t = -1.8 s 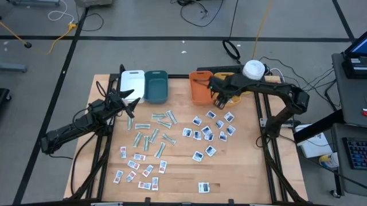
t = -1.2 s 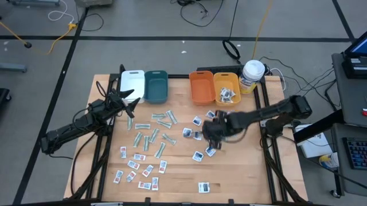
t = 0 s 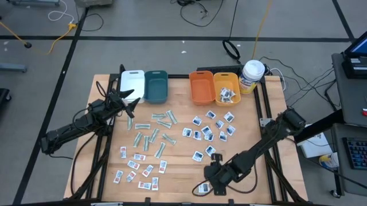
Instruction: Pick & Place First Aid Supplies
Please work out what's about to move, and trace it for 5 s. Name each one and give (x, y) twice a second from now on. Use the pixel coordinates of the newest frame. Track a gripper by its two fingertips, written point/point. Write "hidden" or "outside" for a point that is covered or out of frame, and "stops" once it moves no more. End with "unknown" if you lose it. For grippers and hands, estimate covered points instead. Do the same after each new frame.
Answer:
white and blue sachet: (204, 187) (203, 189) (203, 191) (203, 184) (204, 177) (204, 171) (204, 171) hidden hidden hidden hidden
robot's right gripper: (209, 181)/(208, 174) (207, 189)/(206, 181) (205, 188)/(205, 188) (205, 183)/(205, 183) (205, 173)/(205, 173) (204, 167)/(204, 166) (203, 168)/(201, 160) (203, 170)/(202, 163) (205, 173)/(203, 166) (204, 170)/(204, 169) (203, 158)/(203, 158)

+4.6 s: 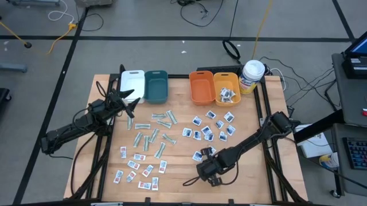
robot's right gripper: (204, 169)/(204, 168) (202, 154)/(202, 154) (202, 123)/(202, 123) (216, 93)/(216, 92) (227, 80)/(227, 79) (227, 89)/(227, 89) (226, 91)/(231, 88) (229, 95)/(235, 91) (227, 103)/(232, 98) (229, 111)/(235, 107) (230, 117)/(236, 113)

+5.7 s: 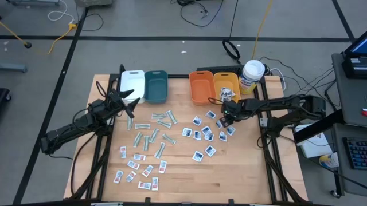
robot's right gripper: (227, 118)/(233, 115) (230, 117)/(230, 117) (228, 114)/(228, 114) (230, 103)/(230, 103) (232, 92)/(232, 92) (227, 93)/(227, 93) (224, 94)/(229, 91) (225, 98)/(230, 93) (235, 112)/(238, 105) (234, 123)/(236, 116) (235, 132)/(234, 125)

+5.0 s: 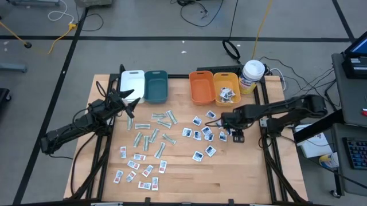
robot's right gripper: (235, 132)/(234, 125) (236, 133)/(236, 127) (230, 133)/(230, 126) (224, 130)/(224, 129) (223, 130)/(223, 129) (224, 133)/(223, 126) (221, 133)/(220, 127) (220, 131)/(220, 130) (217, 126)/(217, 126) (209, 120)/(209, 120) (204, 98)/(204, 98)

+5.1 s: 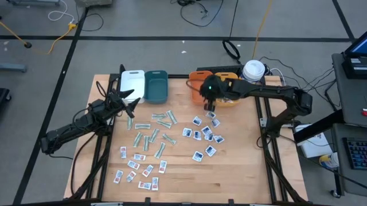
robot's right gripper: (204, 92)/(204, 92) (203, 79)/(203, 79) (204, 89)/(204, 89) (204, 91)/(205, 88) (205, 90)/(208, 83) (207, 97)/(208, 90) (209, 127)/(209, 119) (217, 142)/(218, 134) (217, 141)/(218, 133) (219, 138)/(220, 132) (220, 136)/(220, 136)

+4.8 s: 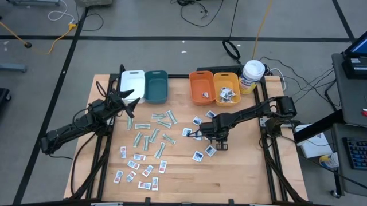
robot's right gripper: (220, 138)/(220, 137) (216, 131)/(216, 131) (210, 121)/(210, 120) (206, 95)/(206, 95) (205, 85)/(205, 85) (203, 90)/(203, 90) (204, 91)/(205, 85) (207, 90)/(208, 82) (210, 96)/(212, 89) (210, 112)/(213, 105) (211, 123)/(215, 118)

